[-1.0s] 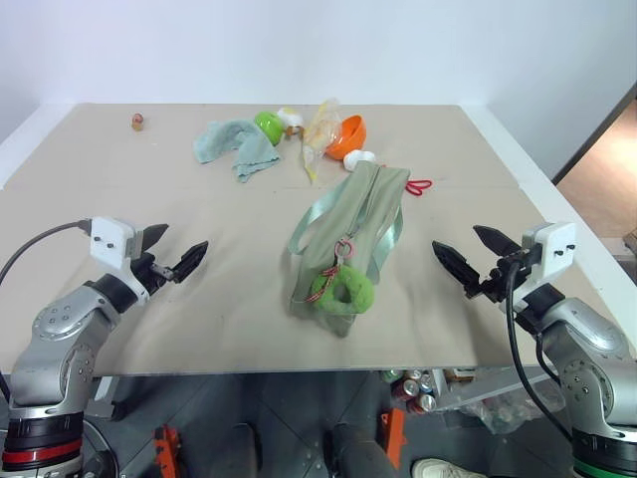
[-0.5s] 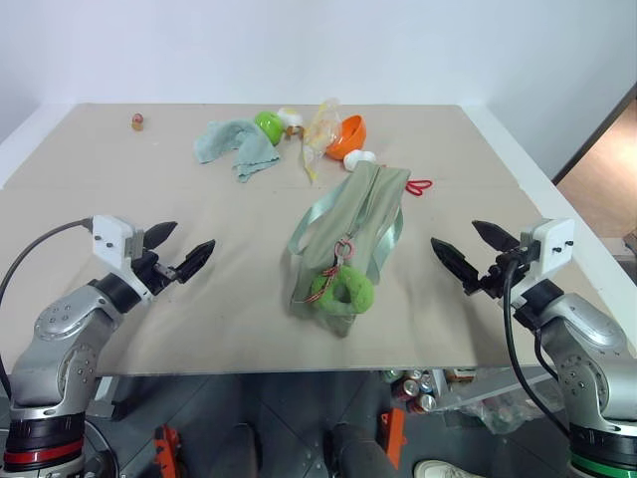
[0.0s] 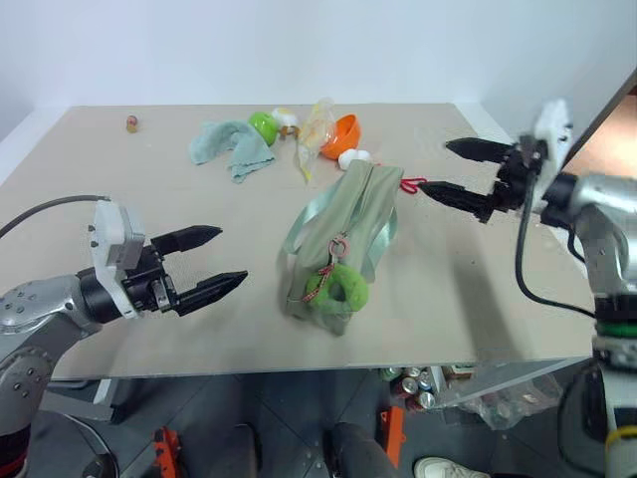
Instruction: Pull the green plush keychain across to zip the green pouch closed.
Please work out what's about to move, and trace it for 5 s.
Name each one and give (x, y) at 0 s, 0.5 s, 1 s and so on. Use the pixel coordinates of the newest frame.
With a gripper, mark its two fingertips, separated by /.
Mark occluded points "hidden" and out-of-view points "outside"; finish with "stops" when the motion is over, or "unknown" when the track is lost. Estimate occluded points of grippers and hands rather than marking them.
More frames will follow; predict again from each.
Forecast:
green zippered pouch: (343, 244) (341, 245) (342, 244) (334, 239) (327, 234) (322, 230) (323, 230) (322, 231) (318, 234) (318, 236) (319, 239)
green plush keychain: (336, 286) (334, 290) (326, 287) (295, 266) (264, 245) (247, 229) (248, 230) (243, 228) (222, 224) (225, 218) (242, 203)
left gripper: (223, 230)/(249, 272) (232, 228)/(260, 269) (236, 223)/(265, 264) (232, 217)/(260, 258) (228, 211)/(256, 252) (231, 208)/(257, 250) (236, 207)/(261, 250) (236, 207)/(261, 250) (231, 208)/(254, 246) (230, 217)/(240, 234) (242, 206)/(246, 210)
right gripper: (445, 144)/(417, 184) (403, 159)/(392, 192) (385, 174)/(382, 194) (392, 185)/(387, 201) (399, 196)/(392, 208) (399, 188)/(391, 205) (410, 183)/(392, 209) (404, 195)/(389, 208) (389, 211)/(383, 220) (391, 217)/(384, 225) (393, 222)/(387, 230)

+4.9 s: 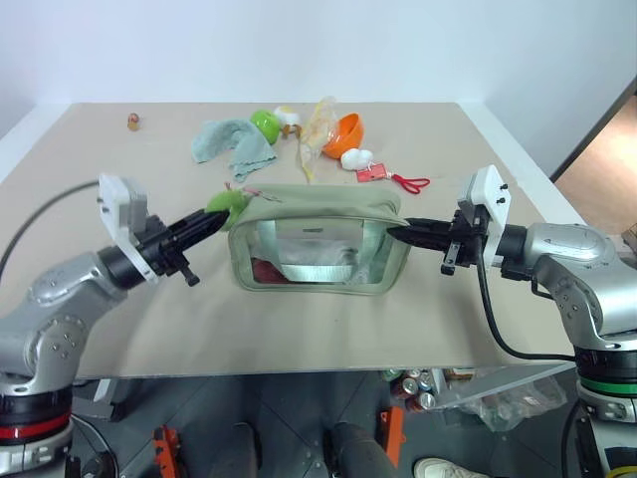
green plush keychain: (228, 207) (297, 185) (307, 191) (306, 194) (306, 195) (311, 197) (326, 194) (361, 181) (379, 212) (398, 243) (410, 262)
left gripper: (226, 209)/(230, 213) (305, 193)/(310, 198) (299, 186)/(313, 221) (281, 198)/(293, 227) (265, 214)/(272, 228) (260, 223)/(264, 227) (263, 223)/(267, 227) (261, 222)/(266, 226) (251, 214)/(265, 222) (241, 206)/(263, 218) (225, 199)/(260, 218)
right gripper: (393, 222)/(387, 230) (395, 224)/(389, 232) (390, 222)/(384, 230) (376, 201)/(367, 224) (360, 175)/(347, 217) (317, 176)/(305, 230) (320, 187)/(314, 206) (361, 168)/(353, 178) (389, 177)/(374, 189) (417, 185)/(395, 199) (452, 173)/(419, 195)

